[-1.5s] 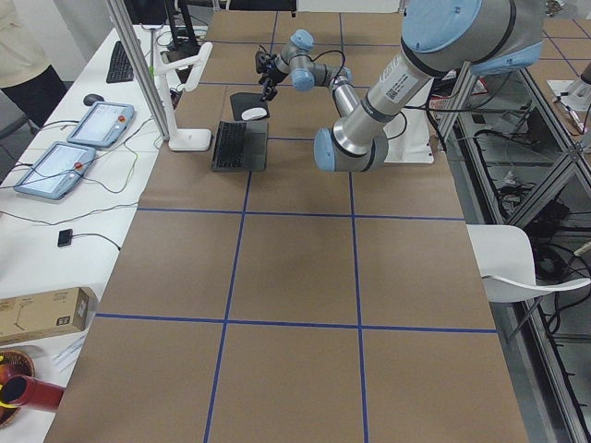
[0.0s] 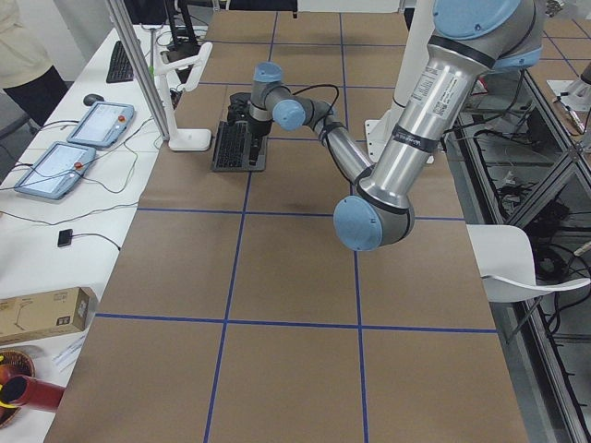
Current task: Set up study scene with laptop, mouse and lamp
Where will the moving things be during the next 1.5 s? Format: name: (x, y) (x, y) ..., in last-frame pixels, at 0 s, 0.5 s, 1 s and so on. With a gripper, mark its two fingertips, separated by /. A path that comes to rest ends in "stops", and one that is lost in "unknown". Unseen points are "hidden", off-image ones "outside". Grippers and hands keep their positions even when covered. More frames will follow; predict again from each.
robot's left gripper: (252, 165)/(256, 149) (222, 193)/(229, 176) (190, 232)/(201, 210) (185, 278)/(199, 252)

